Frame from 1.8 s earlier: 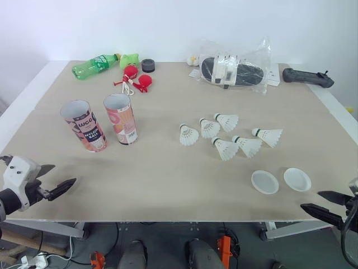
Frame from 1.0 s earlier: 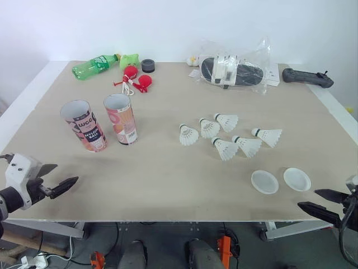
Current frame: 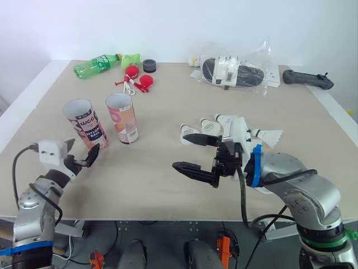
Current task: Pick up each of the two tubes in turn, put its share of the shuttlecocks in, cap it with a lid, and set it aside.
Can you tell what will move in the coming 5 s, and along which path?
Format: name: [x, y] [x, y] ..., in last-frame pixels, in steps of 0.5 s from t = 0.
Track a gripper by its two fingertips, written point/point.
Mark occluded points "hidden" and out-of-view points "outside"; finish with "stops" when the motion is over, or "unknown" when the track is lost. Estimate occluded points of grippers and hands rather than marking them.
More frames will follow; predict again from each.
pink and navy shuttlecock tube: [86, 125] [87, 123] [88, 121] [83, 124] [93, 151] [115, 163] [121, 164] [122, 164] [123, 163] [126, 162] [129, 160]
pink and orange shuttlecock tube: [123, 118] [123, 118] [123, 118] [121, 118] [120, 118] [118, 117] [116, 118] [115, 118] [115, 118] [117, 118] [119, 118]
white shuttlecock: [188, 134] [188, 134] [188, 134] [187, 134] [186, 134] [186, 134] [184, 133] [182, 131] [179, 127] [177, 134] [163, 146]
left gripper: [75, 139]/[99, 143] [79, 135]/[103, 138] [83, 130]/[107, 133] [80, 132]/[105, 134] [89, 153]/[104, 173] [108, 164]/[112, 185] [114, 165]/[116, 187] [115, 165]/[118, 186] [117, 164]/[119, 185] [119, 162]/[122, 183] [122, 161]/[125, 182]
right gripper: [172, 165]/[182, 137] [170, 163]/[181, 135] [167, 162]/[179, 134] [169, 161]/[181, 134] [195, 160]/[211, 140] [180, 154]/[202, 142] [167, 144]/[191, 136] [172, 135]/[183, 131] [170, 132]/[178, 129] [170, 142]/[175, 137] [158, 156]/[162, 150]

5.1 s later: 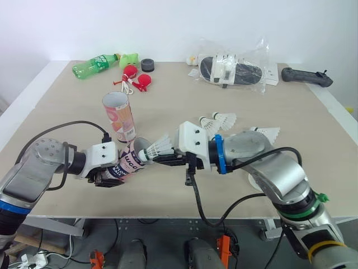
pink and navy shuttlecock tube: [129, 160] [133, 159] [139, 158] [144, 157] stops
white shuttlecock: hidden hidden hidden [227, 147] [228, 144] [223, 144] [210, 142] [171, 142] [161, 150] hidden hidden
left gripper: [123, 161]/[125, 182] [125, 160]/[128, 181] [131, 159]/[134, 180] [136, 159]/[139, 179] stops
right gripper: [152, 160]/[156, 154] [161, 158]/[169, 135] [192, 160]/[209, 140] [215, 160]/[240, 150] [206, 151]/[230, 143] [214, 146]/[222, 143] [199, 145]/[205, 142] [164, 152]/[168, 147] [162, 161]/[168, 129] [201, 133]/[220, 113] [197, 134]/[221, 126]

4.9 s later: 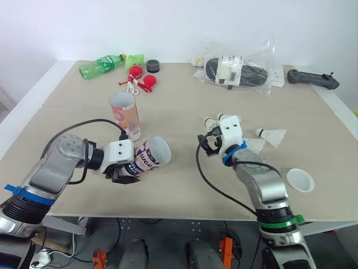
white shuttlecock: [215, 127] [213, 127] [211, 123] [188, 112] [180, 130] [170, 147] [161, 150] hidden hidden hidden [161, 151]
right gripper: [199, 135]/[222, 126] [193, 130]/[218, 123] [204, 125]/[212, 123] [179, 117]/[185, 114] [174, 139]/[178, 134] [169, 159]/[173, 139] [168, 147]/[170, 131] [158, 148]/[158, 143] [146, 159]/[144, 154] [148, 157]/[147, 153] [162, 147]/[161, 143]

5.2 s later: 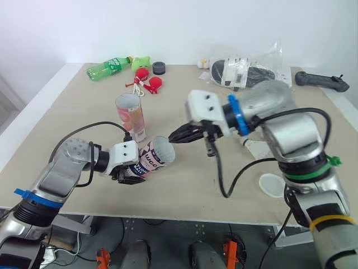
pink and navy shuttlecock tube: [150, 158] [152, 157] [168, 154] [181, 150] [180, 151] [180, 151] [180, 151] [181, 151] stops
white shuttlecock: [161, 151] [162, 150] [174, 145] [182, 140] [181, 141] [180, 141] [180, 141] [181, 141] [183, 141] [183, 141] hidden
round white plastic lid: [272, 185] [275, 186] [279, 188] [276, 186] [276, 186] [274, 184] [272, 174] [240, 156] [201, 137] [186, 132] [185, 137]
left gripper: [143, 159]/[145, 180] [144, 159]/[148, 180] [160, 156]/[170, 177] [172, 155]/[192, 170] [173, 154]/[194, 168] [173, 154]/[192, 168] [172, 154]/[192, 167] [173, 153]/[193, 167] stops
right gripper: [168, 141]/[168, 137] [211, 147]/[211, 142] [258, 162]/[257, 153] [286, 183]/[281, 157] [274, 188]/[269, 164] [269, 177]/[269, 172] [266, 163]/[266, 159] [234, 146]/[234, 141] [195, 127]/[194, 122] [180, 123]/[179, 117] [180, 129]/[179, 123]

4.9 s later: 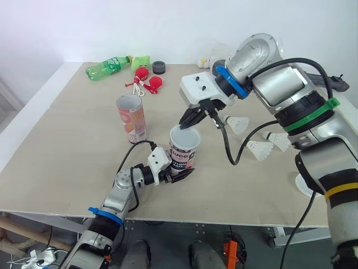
pink and navy shuttlecock tube: [183, 150] [183, 150] [183, 150] [183, 150] [183, 150] [183, 150] [180, 151] [177, 151] [173, 151] [164, 144] [155, 138]
pink and orange shuttlecock tube: [132, 119] [132, 119] [132, 119] [132, 119] [132, 119] [132, 119] [131, 119] [127, 120] [124, 120] stops
round white plastic lid: [185, 137] [184, 136] [185, 136] [185, 137] [185, 137] [185, 137] [181, 137] [177, 136] [173, 136] [164, 130] [154, 124]
left gripper: [176, 153]/[195, 168] [175, 153]/[194, 168] [175, 153]/[195, 168] [176, 153]/[195, 168] [176, 153]/[195, 168] [176, 153]/[195, 168] [172, 154]/[193, 171] [158, 159]/[174, 178] [145, 164]/[155, 185] [146, 162]/[157, 183] [147, 162]/[158, 183]
right gripper: [181, 129]/[180, 123] [180, 128]/[178, 123] [176, 123]/[175, 118] [174, 121]/[172, 117] [176, 129]/[174, 125] [177, 138]/[176, 133] [202, 136]/[204, 124] [186, 154]/[194, 140] [170, 173]/[185, 155] [158, 167]/[174, 150] [148, 163]/[164, 145]

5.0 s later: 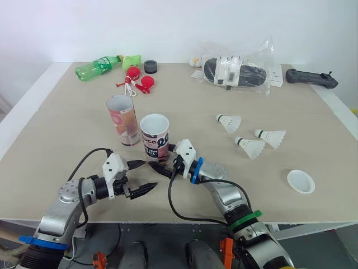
pink and navy shuttlecock tube: [155, 138] [153, 137] [191, 115] [299, 113] [356, 144] [353, 154] [351, 154] [351, 154] [351, 154] [351, 156] [351, 158]
round white plastic lid: [154, 124] [152, 123] [196, 97] hidden hidden hidden hidden hidden hidden hidden hidden
left gripper: [147, 162]/[158, 183] [146, 162]/[157, 182] [153, 146]/[167, 166] [197, 125]/[210, 149] [227, 123]/[239, 150] [227, 128]/[240, 154] [228, 130]/[240, 156] [206, 131]/[220, 154] [178, 133]/[195, 151] [159, 131]/[178, 145] [146, 128]/[166, 138]
right gripper: [148, 163]/[164, 145] [147, 160]/[162, 146] [175, 138]/[194, 128] [273, 129]/[295, 123] [335, 151]/[355, 147] [330, 157]/[352, 156] [325, 159]/[355, 158] [286, 156]/[313, 149] [238, 153]/[259, 136] [211, 151]/[228, 131] [197, 152]/[213, 130]

